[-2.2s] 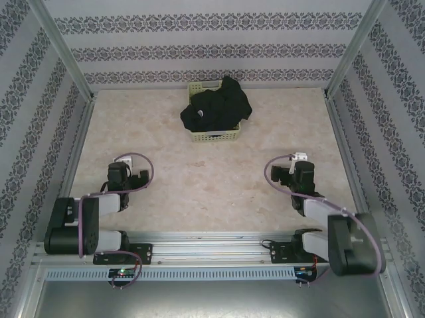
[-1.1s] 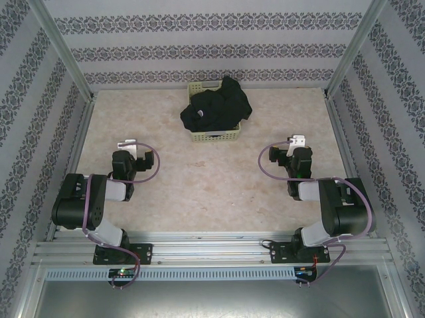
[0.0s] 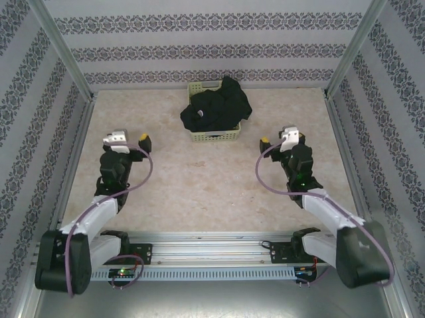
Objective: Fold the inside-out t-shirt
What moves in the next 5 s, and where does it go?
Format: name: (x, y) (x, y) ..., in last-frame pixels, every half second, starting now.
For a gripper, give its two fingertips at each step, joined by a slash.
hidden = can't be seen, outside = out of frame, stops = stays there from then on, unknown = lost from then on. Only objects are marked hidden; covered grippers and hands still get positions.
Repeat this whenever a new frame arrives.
black t-shirt: (218, 108) (218, 108) (218, 108) (218, 108) (210, 110) (188, 119) (172, 125) (203, 110) (236, 138) (242, 152) (240, 151)
light green plastic basket: (214, 111) (214, 111) (214, 111) (214, 111) (205, 111) (183, 120) (163, 131) (163, 130) (163, 129) (163, 129) (135, 125)
robot's left gripper: (119, 136)/(144, 134) (126, 145)/(144, 135) (148, 147)/(168, 140) (147, 151)/(167, 144) (141, 152)/(162, 145) (130, 152)/(151, 143) (128, 152)/(148, 142) (147, 145)/(167, 139) (188, 142)/(208, 142) (204, 138)/(225, 136) (171, 130)/(190, 126)
robot's right gripper: (266, 137)/(290, 134) (276, 125)/(297, 133) (226, 117)/(247, 119) (205, 114)/(226, 113) (202, 120)/(213, 121) (170, 125)/(171, 125) (163, 101)/(163, 101) (227, 68)/(227, 68) (256, 125)/(257, 125) (252, 152)/(253, 152) (253, 152)/(253, 152)

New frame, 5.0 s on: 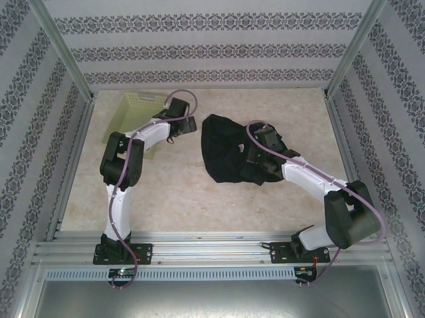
black t-shirt: (240, 151) (240, 151) (241, 151) (242, 152) (244, 153) (239, 154) (211, 154) (212, 149) (213, 144) (214, 139) (212, 138)
light green plastic basket: (135, 125) (122, 123) (111, 121) stops
robot's left gripper: (170, 130)/(189, 126) (149, 124)/(169, 119) (165, 132)/(187, 129) (205, 146)/(224, 148) (221, 154)/(233, 156) (224, 148)/(224, 148) (164, 135)/(164, 135) (159, 161)/(159, 161) (160, 136)/(160, 136) (149, 110)/(149, 110) (141, 105)/(141, 105)
robot's right gripper: (253, 152)/(253, 152) (250, 153)/(250, 153) (235, 155)/(236, 155) (248, 183)/(248, 183) (252, 178)/(252, 178) (259, 162)/(259, 162) (231, 148)/(243, 149) (239, 159)/(254, 162) (251, 132)/(251, 132) (278, 106)/(278, 106) (284, 107)/(284, 107)

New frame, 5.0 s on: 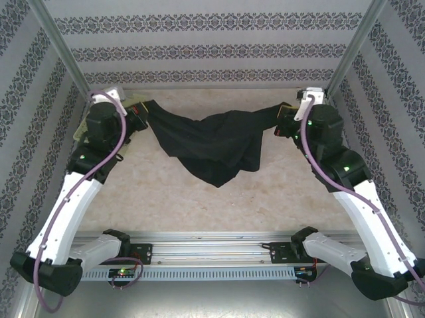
black t-shirt: (212, 138) (188, 132) (200, 166) (195, 154) (190, 142) (187, 139) (187, 142) (215, 158) (215, 158) (215, 158) (213, 154)
robot's left gripper: (142, 106)/(142, 106) (99, 68)/(99, 68) (158, 82)/(158, 82) (162, 88)/(162, 88) (145, 82)/(145, 82) (96, 73)/(96, 73) (122, 53)/(122, 53) (168, 98)/(184, 95) (157, 107)/(173, 103) (163, 121)/(164, 120) (143, 102)/(143, 102)
robot's right gripper: (284, 108)/(284, 108) (295, 88)/(295, 88) (273, 102)/(273, 102) (280, 110)/(280, 110) (280, 105)/(280, 105) (270, 100)/(270, 100) (290, 79)/(290, 79) (280, 117)/(280, 117) (280, 116)/(281, 116) (284, 116)/(284, 116) (296, 108)/(296, 109)

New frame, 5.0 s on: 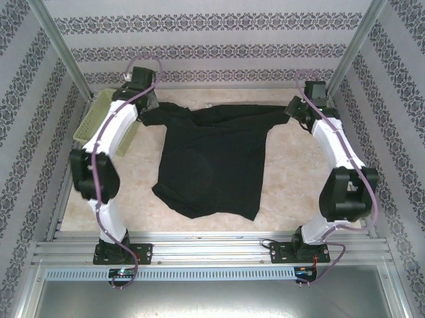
black t-shirt: (213, 154) (208, 123) (200, 122) (215, 152) (218, 156) (218, 149) stops
robot's left gripper: (143, 103)/(143, 103) (109, 86)/(109, 86) (25, 88)/(25, 88) (128, 74)/(128, 74) (151, 94)/(151, 94) (146, 78)/(162, 75) (156, 128)/(175, 125) (146, 176)/(165, 171) (147, 176)/(165, 171) (146, 175)/(165, 169) (155, 172)/(174, 169)
robot's right gripper: (296, 109)/(296, 109) (319, 95)/(319, 95) (372, 86)/(372, 86) (316, 96)/(316, 96) (295, 107)/(295, 107) (289, 92)/(303, 100) (238, 139)/(255, 139) (210, 202)/(223, 194) (213, 202)/(222, 195) (219, 193)/(221, 191) (225, 177)/(226, 177)

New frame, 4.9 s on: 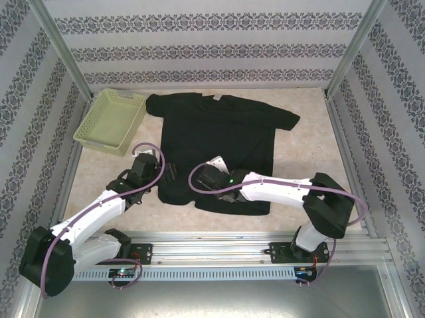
robot's left gripper: (151, 173)/(170, 169) (183, 174)/(199, 180) (210, 183)/(225, 193) (214, 180)/(225, 185) (221, 183)/(231, 190) (215, 178)/(224, 184) (206, 161)/(222, 169) (215, 149)/(219, 150) (213, 136)/(213, 136) (210, 140)/(210, 140) (206, 138)/(206, 138)
robot's right gripper: (225, 181)/(225, 181) (226, 163)/(226, 163) (223, 154)/(223, 154) (225, 151)/(226, 151) (228, 143)/(228, 143) (227, 144)/(227, 144) (226, 151)/(226, 151) (229, 153)/(229, 153) (215, 178)/(226, 173) (195, 194)/(204, 186) (209, 180)/(221, 173)

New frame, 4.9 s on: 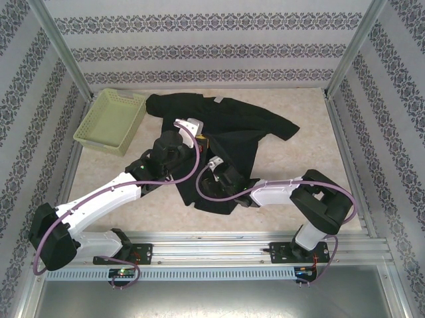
black t-shirt: (214, 144) (214, 140) (214, 136) (211, 134) (210, 148) (213, 170) (215, 175) (217, 179) (207, 160) (210, 164) (209, 164)
robot's left gripper: (206, 137)/(206, 137) (208, 136)/(208, 136) (212, 119)/(212, 119) (208, 105)/(208, 105) (171, 87)/(171, 87) (172, 133)/(177, 133) (202, 153)/(217, 158) (211, 164)/(211, 164) (180, 134)/(180, 134) (190, 150)/(190, 150) (188, 149)/(188, 149)
robot's right gripper: (206, 180)/(218, 173) (207, 166)/(224, 160) (212, 143)/(231, 142) (210, 144)/(227, 143) (211, 163)/(211, 163) (220, 160)/(220, 160) (225, 168)/(225, 168) (232, 168)/(232, 168) (260, 164)/(260, 164) (226, 162)/(243, 156) (222, 164)/(226, 162)

